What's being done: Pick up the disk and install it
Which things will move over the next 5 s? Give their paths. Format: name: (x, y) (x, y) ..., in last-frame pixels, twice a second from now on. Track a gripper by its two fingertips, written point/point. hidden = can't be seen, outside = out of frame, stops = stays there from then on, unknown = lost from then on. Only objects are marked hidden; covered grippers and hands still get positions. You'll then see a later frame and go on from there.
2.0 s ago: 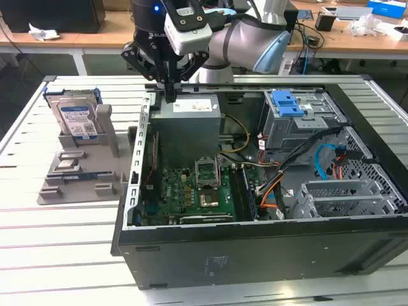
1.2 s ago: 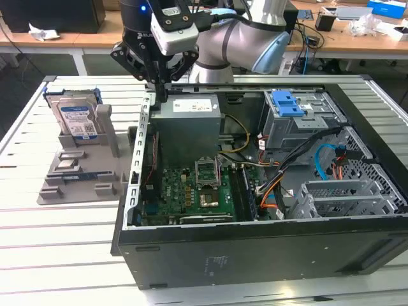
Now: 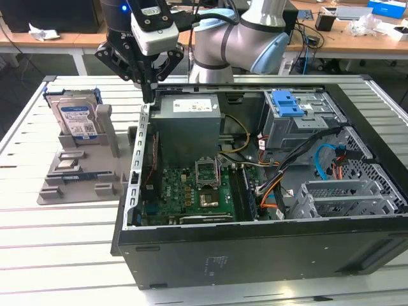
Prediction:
gripper: (153, 101)/(153, 101) (149, 101)/(148, 101) (145, 101)/(145, 101) (141, 101)/(141, 101) (135, 101)/(134, 101) (128, 102)/(128, 102) (123, 102)/(122, 102) (117, 102)/(117, 102) (110, 102)/(110, 102) (104, 102)/(104, 102) (97, 102)/(97, 102)

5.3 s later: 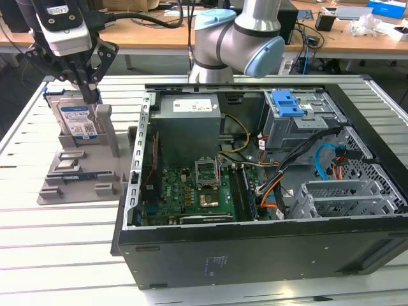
gripper: (95, 102)/(94, 102) (88, 103)/(88, 103) (81, 103)/(81, 103) (76, 103)/(75, 103) (69, 103)/(68, 103) (64, 103)/(64, 103) (60, 103)/(59, 103) (56, 103)/(56, 103) (52, 104)/(52, 104) (47, 104)/(47, 104) (43, 104)/(42, 104)

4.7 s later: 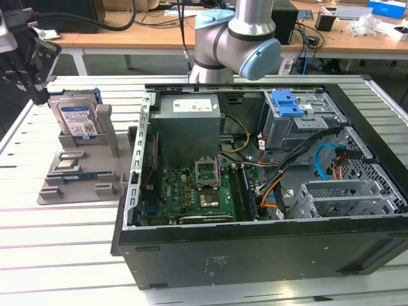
gripper: (46, 104)/(45, 104) (41, 104)/(41, 104) (36, 104)/(35, 104) (31, 104)/(30, 104) (31, 101)/(31, 101) (33, 95)/(33, 95) (30, 92)/(30, 92) (26, 91)/(26, 91) (23, 90)/(22, 90) stops

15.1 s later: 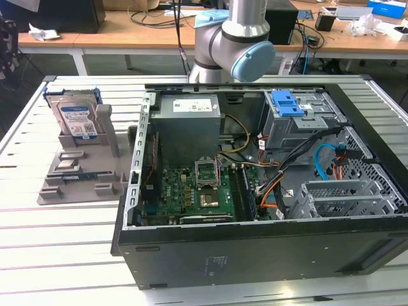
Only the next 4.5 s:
gripper: (14, 90)/(14, 90) (14, 90)/(14, 90) (13, 90)/(13, 91) (13, 90)/(13, 91) (14, 90)/(13, 92) (17, 85)/(9, 96) (19, 84)/(12, 95) (29, 80)/(22, 90) (36, 79)/(30, 89) (39, 79)/(32, 89)

